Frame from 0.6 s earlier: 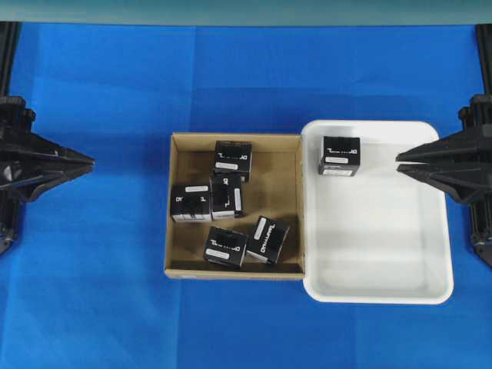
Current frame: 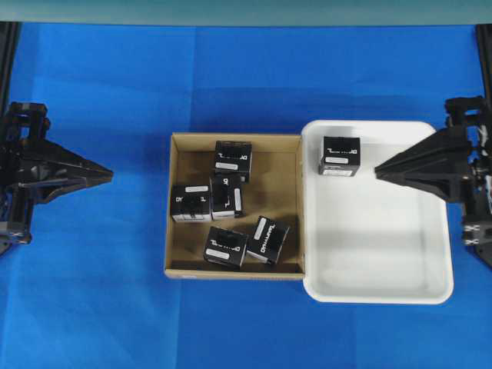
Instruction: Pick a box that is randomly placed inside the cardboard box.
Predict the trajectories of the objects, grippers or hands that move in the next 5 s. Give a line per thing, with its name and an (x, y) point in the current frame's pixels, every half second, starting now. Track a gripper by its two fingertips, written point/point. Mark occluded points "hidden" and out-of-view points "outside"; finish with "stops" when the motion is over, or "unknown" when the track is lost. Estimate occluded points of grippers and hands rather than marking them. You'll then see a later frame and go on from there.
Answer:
small black box with white label: (191, 203) (191, 203) (191, 203) (191, 203) (191, 203) (191, 203) (191, 203) (191, 203) (191, 203) (187, 191) (197, 146)
robot's left gripper: (121, 177)/(121, 177) (121, 181)/(121, 181) (116, 184)/(116, 184) (112, 183)/(112, 184) (107, 187)/(107, 187) (97, 191)/(97, 191) (95, 190)/(95, 190) (93, 189)/(93, 189) (93, 189)/(93, 189) (91, 187)/(91, 187) (86, 185)/(86, 185)
robot's right gripper: (385, 177)/(385, 177) (319, 190)/(319, 189) (263, 221)/(263, 221) (230, 228)/(230, 227) (215, 218)/(217, 213) (182, 202)/(184, 186) (178, 221)/(179, 170) (188, 226)/(189, 177) (188, 228)/(189, 180) (180, 217)/(182, 189) (189, 157)/(196, 124)

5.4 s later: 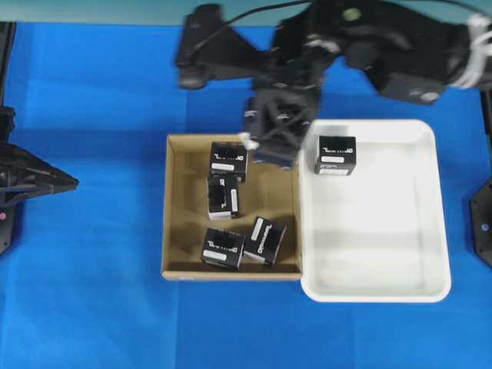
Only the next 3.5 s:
small black box with white label: (264, 130) (332, 138) (386, 146) (383, 151) (380, 155) stops
robot's right gripper: (263, 146)/(269, 112) (346, 148)/(351, 116) (384, 166)/(385, 137) (381, 169)/(383, 141) (373, 173)/(375, 146) (366, 170)/(373, 122) (358, 147)/(372, 92) (388, 173)/(393, 113)

